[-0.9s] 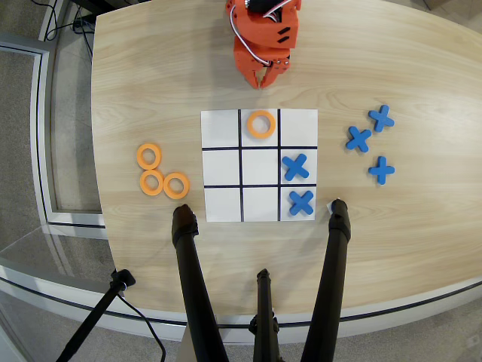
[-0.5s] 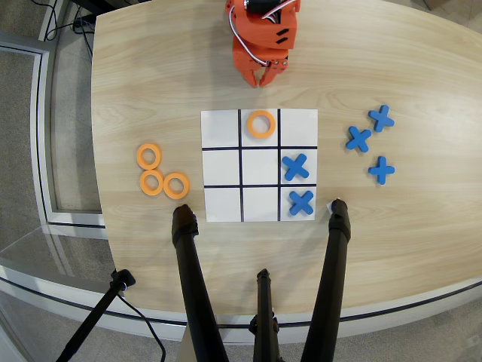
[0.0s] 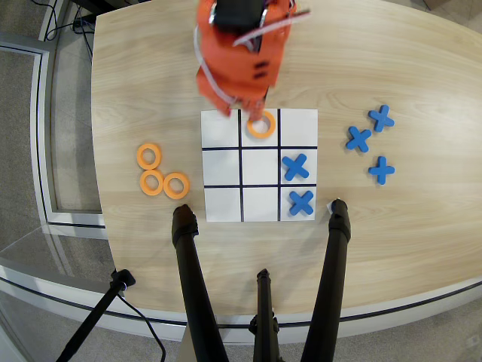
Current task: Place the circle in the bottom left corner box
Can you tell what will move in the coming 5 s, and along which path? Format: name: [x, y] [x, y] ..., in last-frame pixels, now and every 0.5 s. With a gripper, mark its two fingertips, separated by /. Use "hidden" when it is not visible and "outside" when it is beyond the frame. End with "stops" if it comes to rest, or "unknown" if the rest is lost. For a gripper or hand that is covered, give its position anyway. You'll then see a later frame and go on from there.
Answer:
gripper: [233, 114]/[246, 118] [198, 181]/[213, 188] [184, 193]/[199, 202] [178, 190]/[192, 198] [177, 185]/[192, 193] [181, 177]/[196, 185] [185, 165]/[199, 173] [187, 153]/[199, 160] [186, 146]/[188, 148] [187, 142]/[189, 143] [203, 142]/[206, 144]

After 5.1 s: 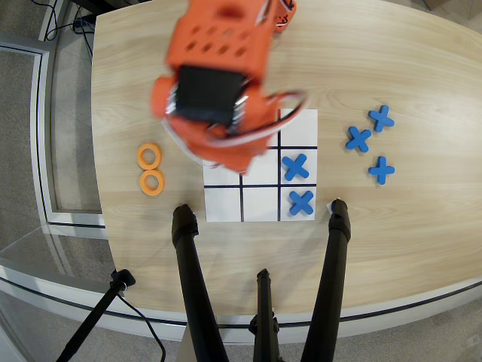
orange ring: hidden [298, 110] [290, 113] [294, 114] [298, 121] [298, 124] stops
gripper: [222, 146]/[225, 148] [314, 112]/[317, 112] [299, 112]/[302, 112] [305, 112]/[307, 112] [308, 118]/[310, 118] [306, 122]/[309, 122] [305, 122]/[316, 122] [315, 109]/[343, 106] [266, 81]/[269, 80] [208, 61]/[208, 61] [191, 22]/[191, 22]

